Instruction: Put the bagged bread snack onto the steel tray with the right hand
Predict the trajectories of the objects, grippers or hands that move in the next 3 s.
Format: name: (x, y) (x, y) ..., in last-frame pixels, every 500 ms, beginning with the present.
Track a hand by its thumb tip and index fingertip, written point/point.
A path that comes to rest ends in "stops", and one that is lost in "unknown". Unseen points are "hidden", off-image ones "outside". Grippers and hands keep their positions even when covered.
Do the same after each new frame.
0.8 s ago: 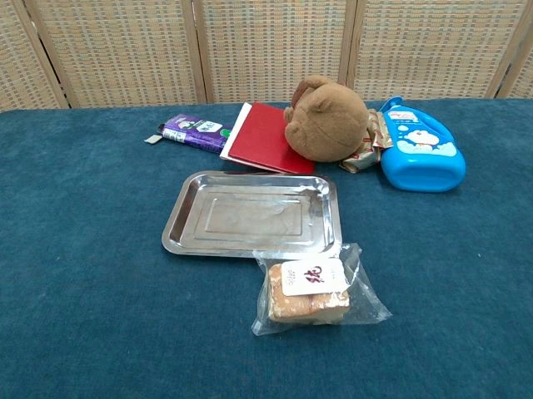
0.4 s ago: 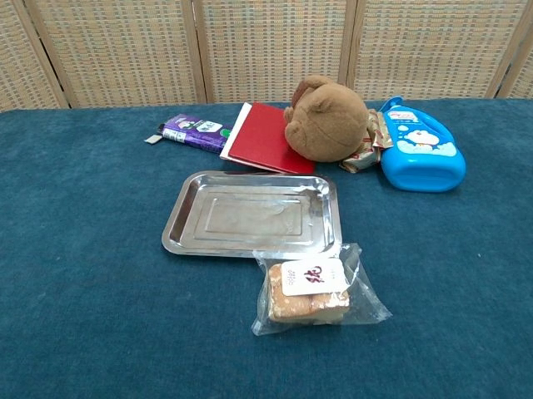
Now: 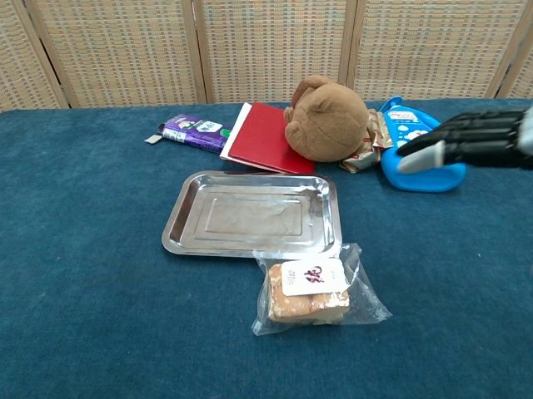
bagged bread snack: (315, 291) (315, 291) (312, 288) (283, 248) (242, 191) (242, 200) (242, 208)
right robot hand: (531, 216)/(401, 167) (408, 294)/(278, 256) (371, 301)/(258, 272) (329, 259)/(239, 233) (270, 200)/(196, 162) (307, 145)/(226, 77) outside

